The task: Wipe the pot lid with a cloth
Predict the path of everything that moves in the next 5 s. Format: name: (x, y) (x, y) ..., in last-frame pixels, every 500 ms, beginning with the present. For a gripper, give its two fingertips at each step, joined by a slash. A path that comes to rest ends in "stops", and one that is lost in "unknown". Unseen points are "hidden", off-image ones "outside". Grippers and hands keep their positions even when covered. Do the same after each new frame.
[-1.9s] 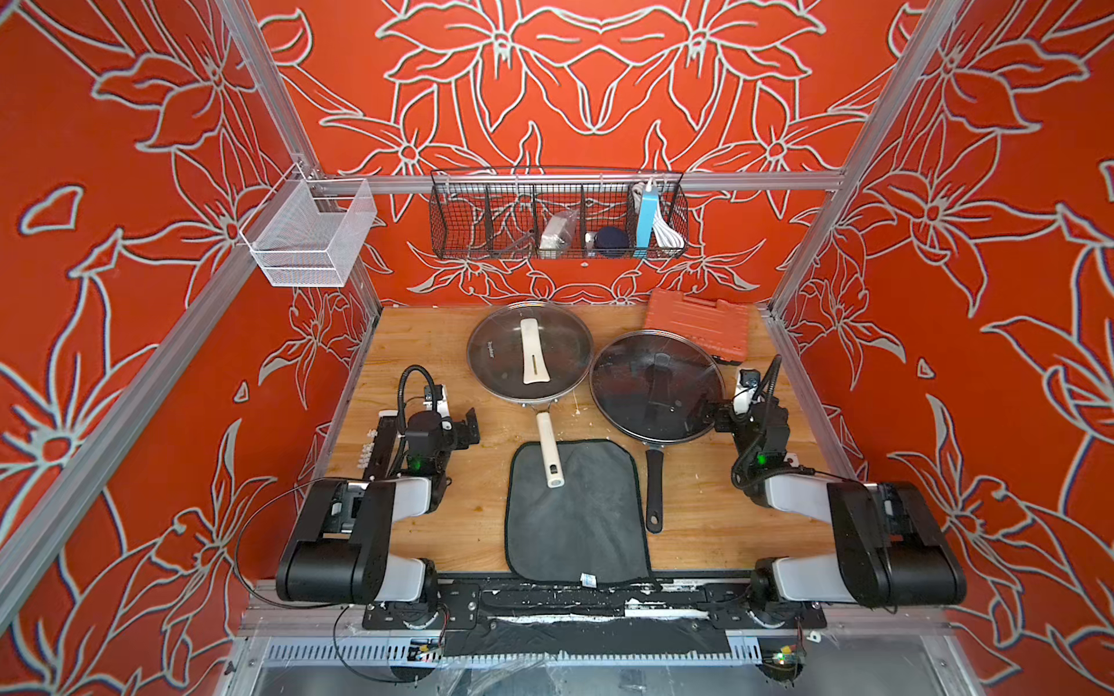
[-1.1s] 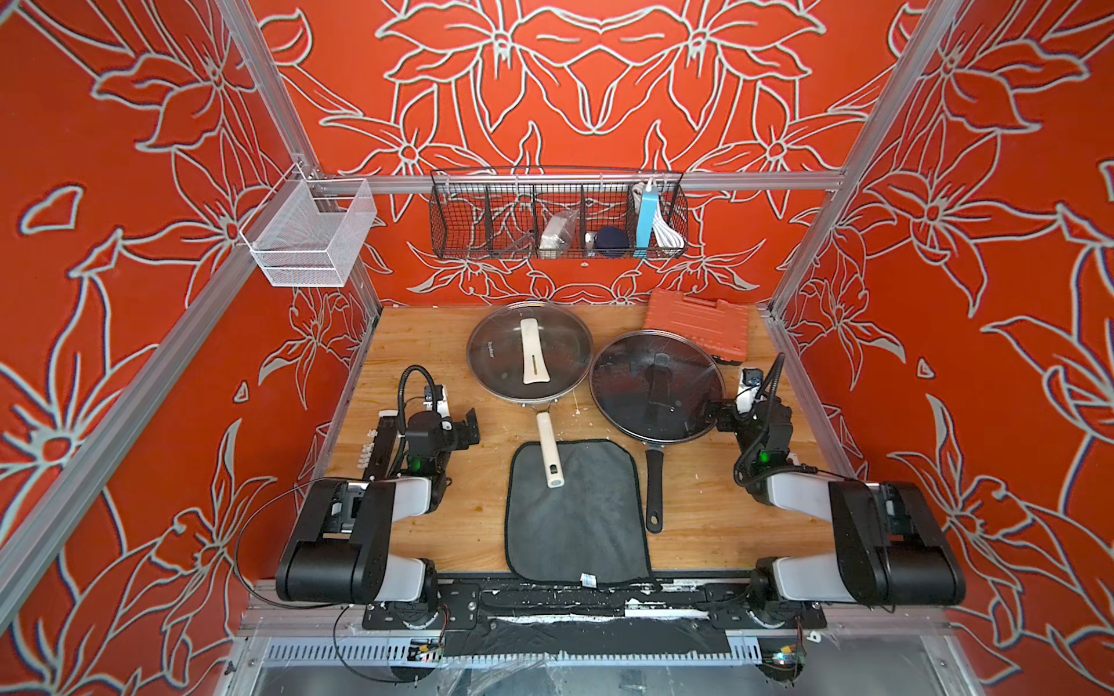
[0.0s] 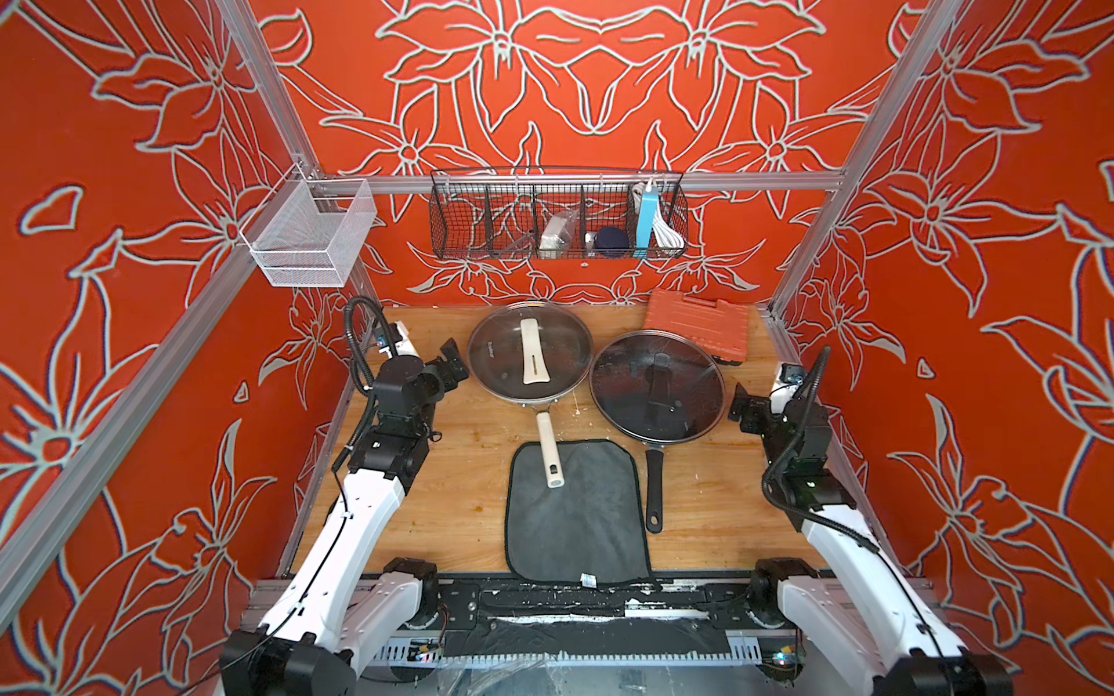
glass lid with cream handle: (529, 351) (529, 351) (529, 351) (529, 351) (529, 351) (529, 351) (529, 351) (529, 351) (530, 346) (521, 345) (504, 352)
left gripper: (451, 339)/(467, 371) (520, 327)/(531, 355) (523, 336)/(541, 352) (525, 345)/(551, 349) (525, 349)/(551, 350) (524, 350)/(550, 351) (524, 350)/(548, 351) (524, 350)/(545, 351) (519, 344)/(539, 347) (502, 345)/(523, 348) (479, 356)/(500, 359)
right gripper: (738, 385)/(731, 414) (700, 397)/(701, 425) (649, 425)/(656, 454) (598, 454)/(610, 483) (585, 469)/(597, 499) (583, 476)/(595, 506) (590, 481)/(602, 511) (595, 485)/(607, 514) (589, 485)/(600, 515) (578, 487)/(588, 518) (575, 489)/(585, 521)

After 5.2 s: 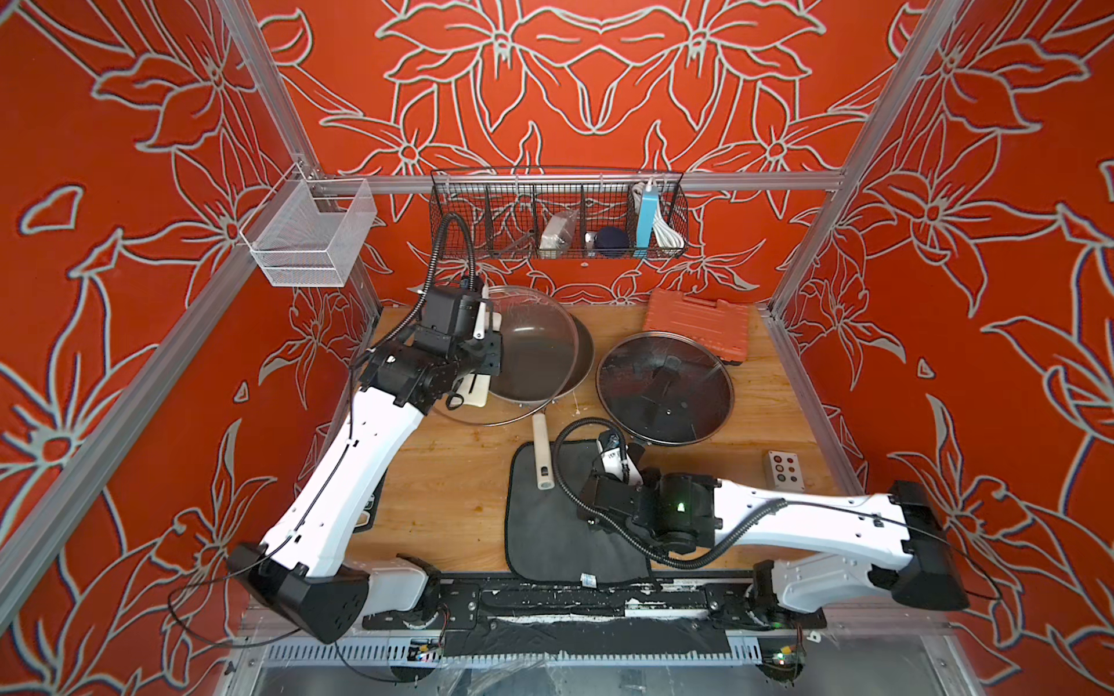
glass lid with cream handle: (498, 355) (473, 391) (487, 391) (494, 349) (492, 321) (498, 320) (498, 322) (490, 329) (486, 333) (498, 335) (505, 332)
dark grey cloth: (576, 512) (576, 512) (576, 512) (576, 512) (576, 511) (576, 510) (580, 508) (592, 508) (608, 461) (564, 405) (538, 367)
left gripper: (470, 360)/(491, 364) (456, 385)/(457, 410) (468, 382)/(457, 414) (470, 345)/(459, 374) (467, 321)/(456, 349) (471, 319)/(459, 347) (470, 321)/(459, 349) (463, 334)/(457, 362) (462, 338)/(457, 366) (476, 339)/(470, 367) (482, 332)/(475, 362)
right gripper: (576, 489)/(587, 522) (556, 489)/(567, 519) (573, 485)/(584, 512) (577, 489)/(588, 517) (564, 492)/(576, 519) (561, 494)/(572, 516) (564, 487)/(571, 498) (590, 466)/(596, 476) (609, 433)/(614, 441) (565, 370)/(568, 378) (526, 329)/(527, 338)

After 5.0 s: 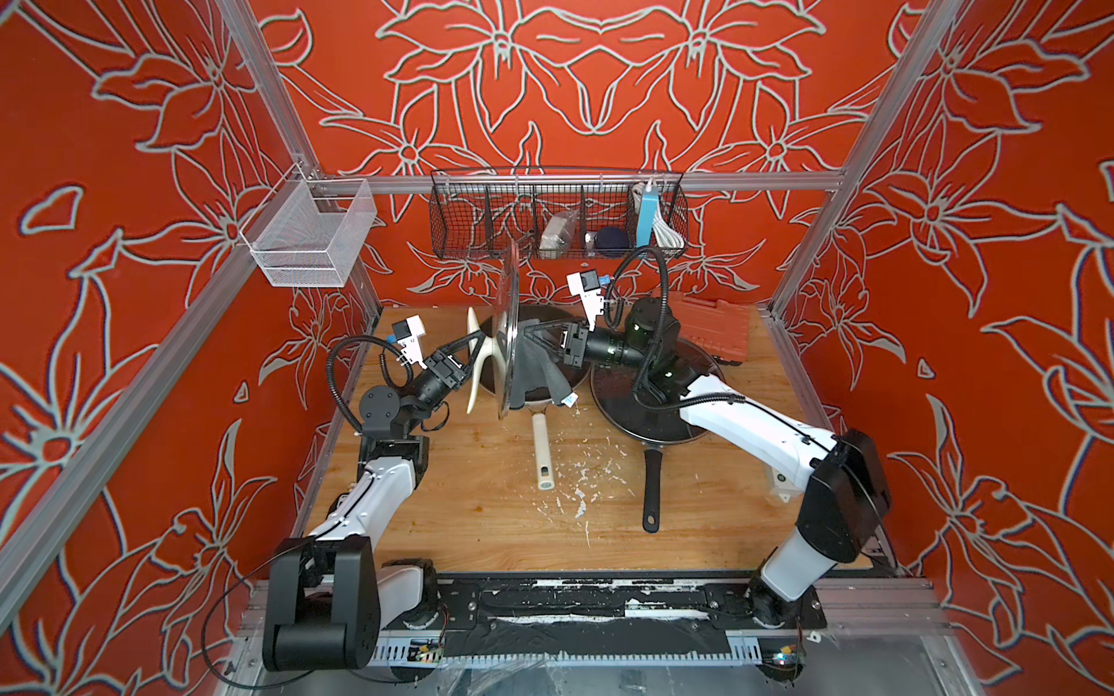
glass lid with cream handle: (505, 332) (510, 322) (515, 327) (520, 331) (522, 330) (522, 326) (525, 323) (527, 322) (533, 321) (530, 316) (527, 312)
dark grey cloth: (538, 367) (536, 362) (536, 362) (547, 342) (554, 316) (553, 299) (553, 295) (555, 298) (556, 333) (555, 366) (554, 372)
left gripper: (482, 332)/(475, 362) (489, 320)/(482, 351) (494, 327)/(485, 356) (499, 330)/(489, 358) (501, 330)/(490, 358) (502, 327)/(492, 355) (506, 327)/(498, 354) (510, 325)/(501, 353) (514, 326)/(504, 352) (513, 319)/(504, 346) (511, 312)/(502, 340)
right gripper: (526, 329)/(527, 338) (520, 320)/(520, 329) (524, 317)/(524, 326) (536, 296)/(535, 304) (545, 268)/(543, 277) (544, 249)/(542, 258) (543, 246)/(541, 254) (541, 251)/(540, 259) (546, 291)/(546, 299) (545, 326)/(545, 335) (541, 331)/(541, 340)

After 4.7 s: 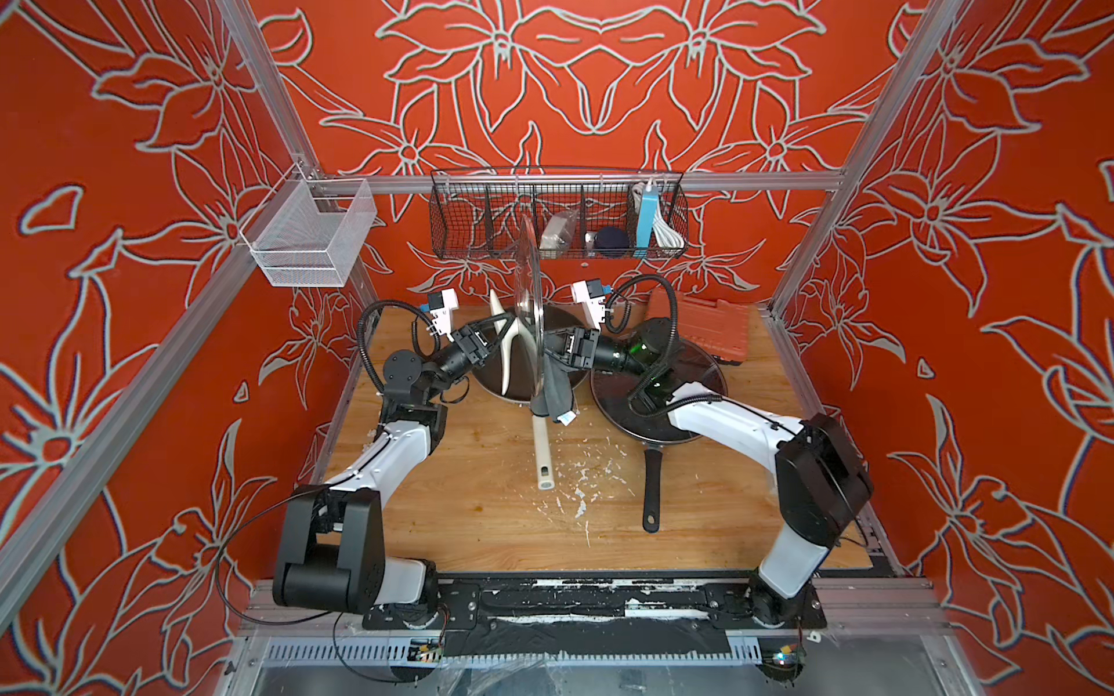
dark grey cloth: (554, 378) (555, 367) (551, 335) (547, 299) (550, 290) (554, 288) (556, 297) (558, 321) (558, 348) (557, 373) (555, 374)
right gripper: (543, 338)/(543, 346) (538, 325)/(538, 334) (533, 287)/(533, 296) (533, 250)/(531, 259) (535, 243)/(534, 251) (539, 241)/(537, 250) (542, 251)/(541, 260) (546, 280)/(546, 289) (549, 308)/(549, 317) (552, 333)/(552, 341) (544, 330)/(544, 338)

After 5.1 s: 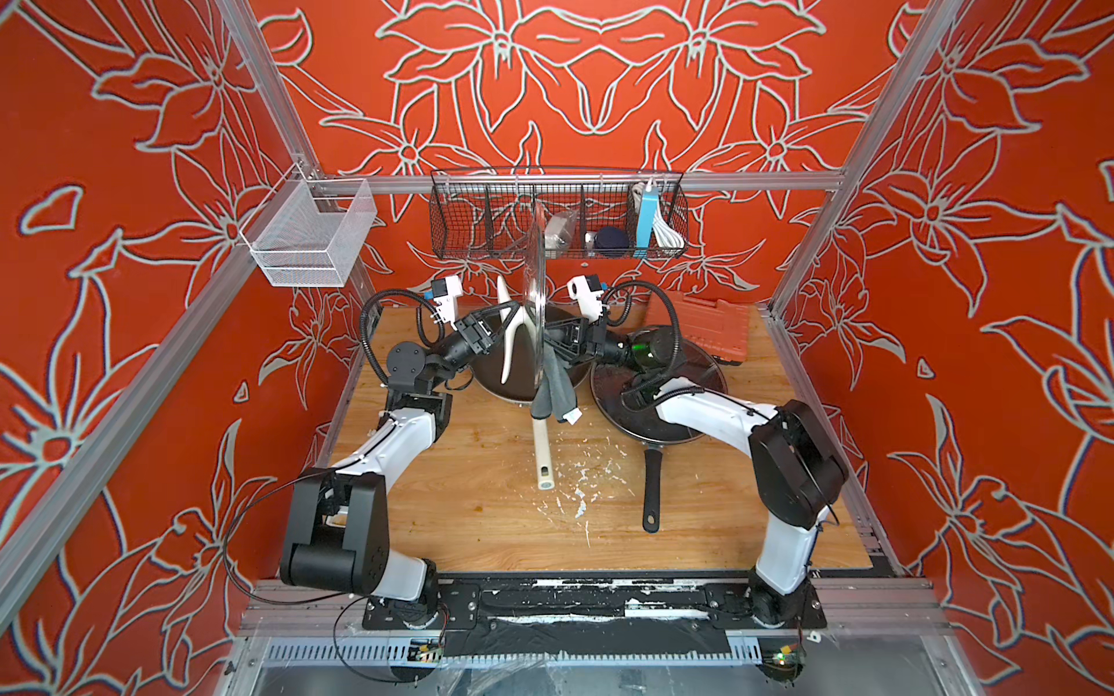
glass lid with cream handle: (533, 296) (527, 298) (528, 305) (529, 306) (531, 298) (541, 302) (543, 301) (557, 324) (557, 350) (553, 391) (556, 416)
dark grey cloth: (555, 374) (559, 343) (550, 308) (546, 294) (552, 319) (563, 336) (568, 340) (577, 336) (622, 357) (653, 368) (654, 384)
left gripper: (515, 303)/(507, 329) (513, 304)/(507, 331) (512, 310)/(505, 336) (514, 310)/(507, 336) (518, 305)/(511, 331) (525, 309)/(517, 336) (528, 311)/(520, 337) (536, 329)/(524, 353) (533, 349)/(519, 369) (525, 372)/(520, 396) (532, 391)/(530, 416)
right gripper: (543, 329)/(543, 338) (538, 289)/(538, 298) (530, 254)/(530, 262) (529, 246)/(529, 255) (541, 283)/(541, 291) (554, 303)/(554, 312) (558, 302)/(557, 310) (579, 292)/(577, 301) (622, 310)/(622, 318) (654, 317)/(654, 324) (646, 339)/(646, 346)

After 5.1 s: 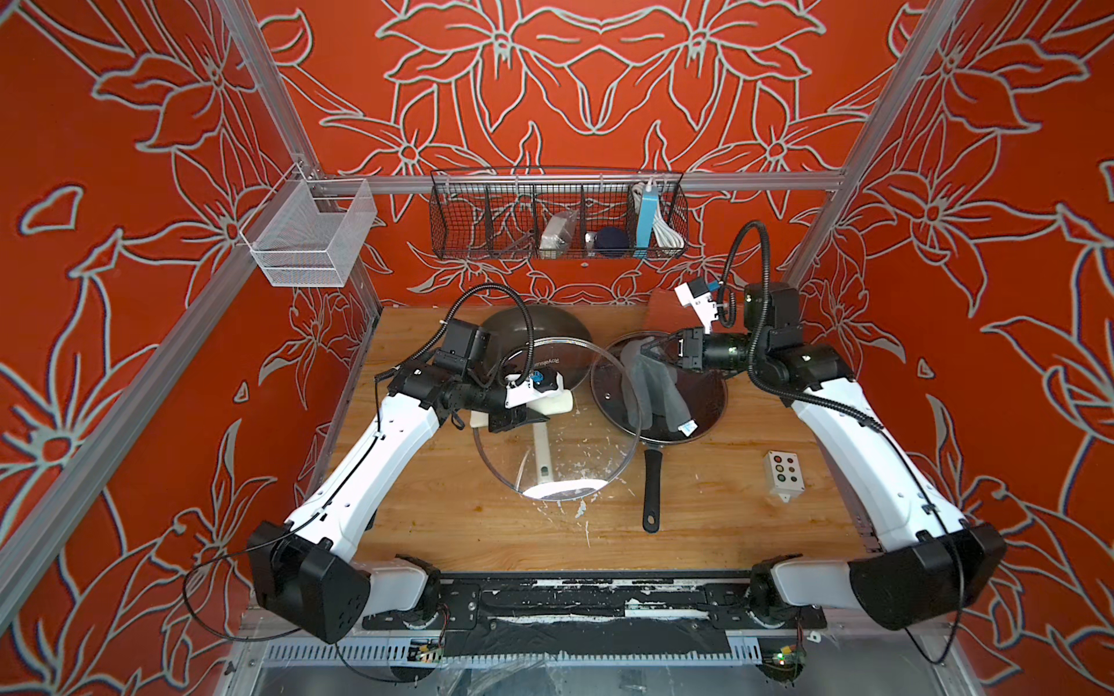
glass lid with cream handle: (557, 419) (578, 432) (583, 441) (587, 447) (592, 443) (587, 438) (576, 428) (590, 449) (596, 444) (588, 434) (560, 416)
dark grey cloth: (653, 388) (644, 398) (621, 396) (594, 390) (586, 389) (594, 390) (627, 395) (592, 386) (576, 383) (580, 379) (567, 355)
left gripper: (534, 395)/(533, 419) (554, 407)/(550, 433) (562, 414)/(558, 440) (569, 418)/(564, 444) (570, 416)/(565, 442) (564, 412)/(560, 437) (548, 407)/(547, 432) (569, 418)/(564, 444) (574, 415)/(570, 441) (566, 409)/(566, 434) (538, 404)/(547, 425)
right gripper: (642, 345)/(642, 351) (607, 365)/(609, 372) (581, 371)/(584, 378) (557, 369)/(560, 376) (551, 367)/(555, 374) (554, 371)/(557, 378) (580, 376)/(581, 383) (552, 365)/(555, 372) (541, 362)/(545, 369) (546, 362)/(549, 369) (560, 365)/(564, 372)

